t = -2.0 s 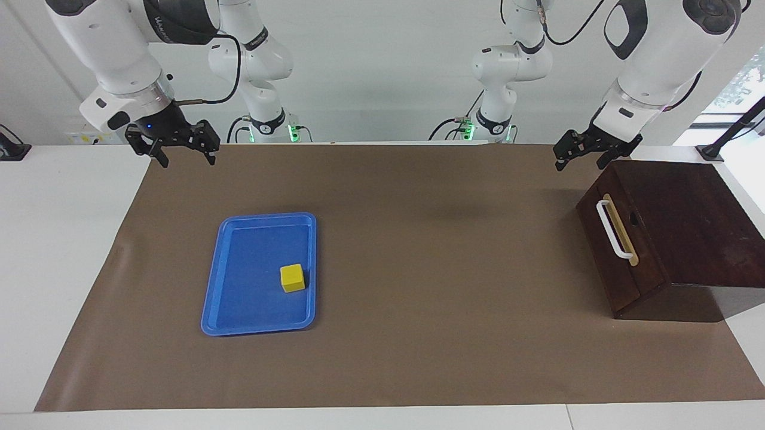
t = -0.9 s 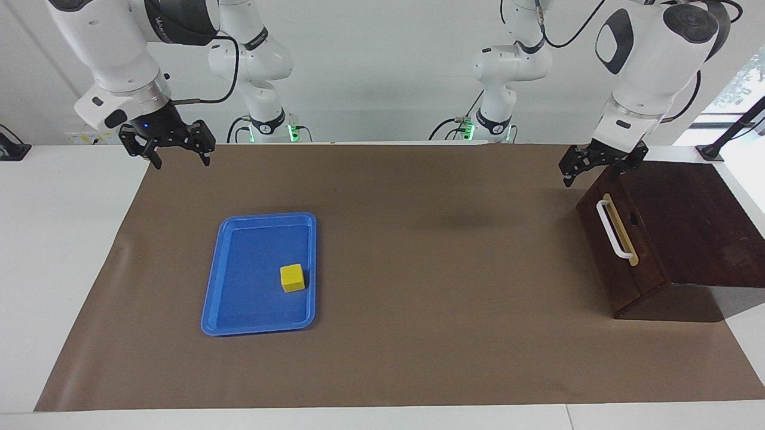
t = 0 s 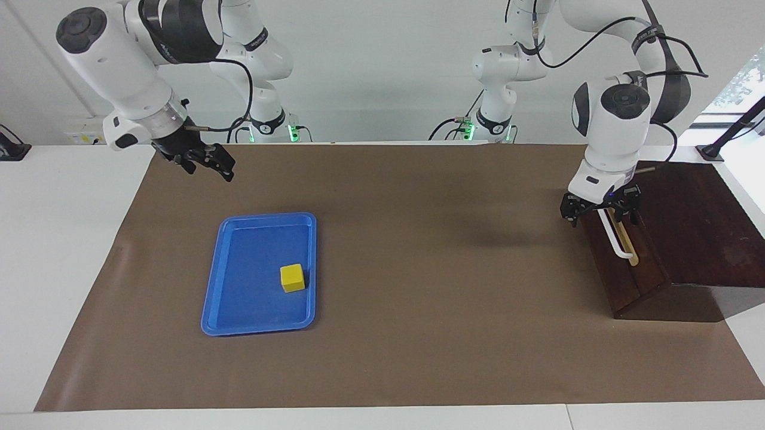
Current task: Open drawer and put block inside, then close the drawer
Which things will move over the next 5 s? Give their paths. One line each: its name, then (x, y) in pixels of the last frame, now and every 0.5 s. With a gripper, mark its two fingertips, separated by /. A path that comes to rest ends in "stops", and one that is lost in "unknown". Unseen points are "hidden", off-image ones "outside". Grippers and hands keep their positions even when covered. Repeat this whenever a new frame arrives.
yellow block: (292, 277) (292, 277) (292, 277) (292, 277) (292, 277) (292, 277) (292, 276) (293, 274) (315, 254) (376, 238) (404, 233)
wooden drawer with white handle: (657, 233) (657, 233) (649, 233) (615, 233) (601, 233) stops
robot's left gripper: (577, 235)/(616, 230) (577, 242)/(615, 238) (537, 247)/(574, 243) (513, 243)/(549, 239) (525, 224)/(564, 216) (492, 174)/(525, 156) (486, 205)/(487, 176) (465, 223)/(458, 192) (467, 225)/(456, 195) (456, 235)/(443, 206) (420, 249)/(407, 219)
robot's right gripper: (210, 184)/(239, 196) (252, 221)/(264, 245) (265, 246)/(270, 274) (271, 254)/(275, 284) (280, 256)/(285, 285) (283, 259)/(287, 288) (286, 266)/(289, 284) (286, 265)/(289, 282) (308, 244)/(313, 262) (368, 229)/(373, 247) (396, 224)/(400, 242)

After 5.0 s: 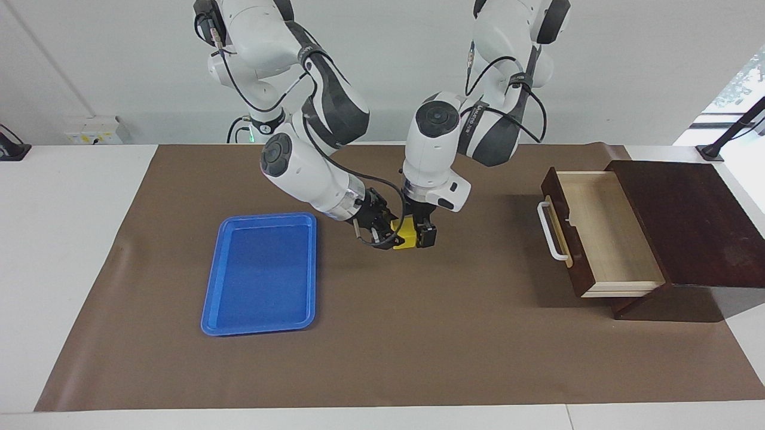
yellow block: (404, 233) (402, 234) (400, 234) (406, 233) (479, 224) (541, 218) (606, 222) (592, 217) (591, 216) (600, 218) hidden
wooden drawer with white handle: (601, 233) (601, 233) (601, 233) (601, 233) (601, 233) (601, 233) (601, 233) (601, 233) (601, 233) (611, 233) (648, 233)
robot's left gripper: (420, 248)/(407, 218) (415, 251)/(403, 221) (412, 248)/(405, 229) (412, 248)/(405, 230) (474, 235)/(467, 215) (600, 236)/(590, 215) (615, 238)/(606, 220) (610, 231)/(598, 205) (551, 245)/(540, 213) (576, 252)/(565, 222) (628, 244)/(618, 214)
robot's right gripper: (395, 224)/(400, 242) (395, 224)/(400, 243) (394, 224)/(399, 242) (394, 224)/(399, 243) (384, 219)/(390, 251) (340, 220)/(345, 253) (270, 206)/(291, 229) (199, 196)/(236, 202) (168, 147)/(212, 144) (165, 162)/(209, 158) (164, 170)/(207, 167)

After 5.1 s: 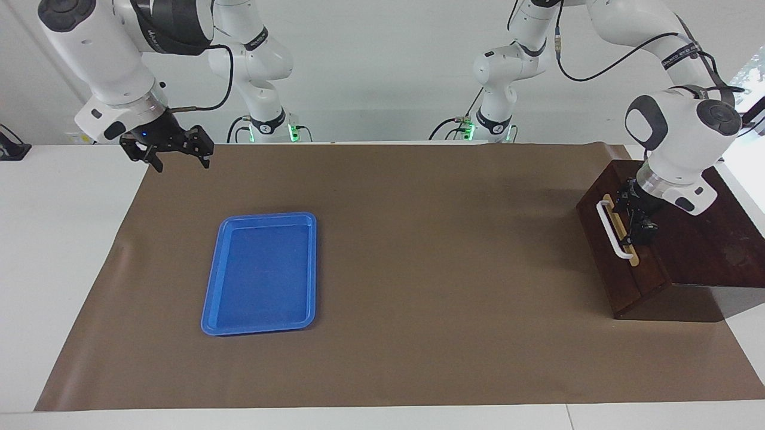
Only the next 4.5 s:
robot's left gripper: (625, 244)/(616, 214) (591, 212)/(600, 183) (572, 187)/(603, 172) (572, 172)/(608, 166) (575, 171)/(611, 167) (573, 153)/(610, 150) (558, 160)/(595, 159) (559, 165)/(597, 163) stops

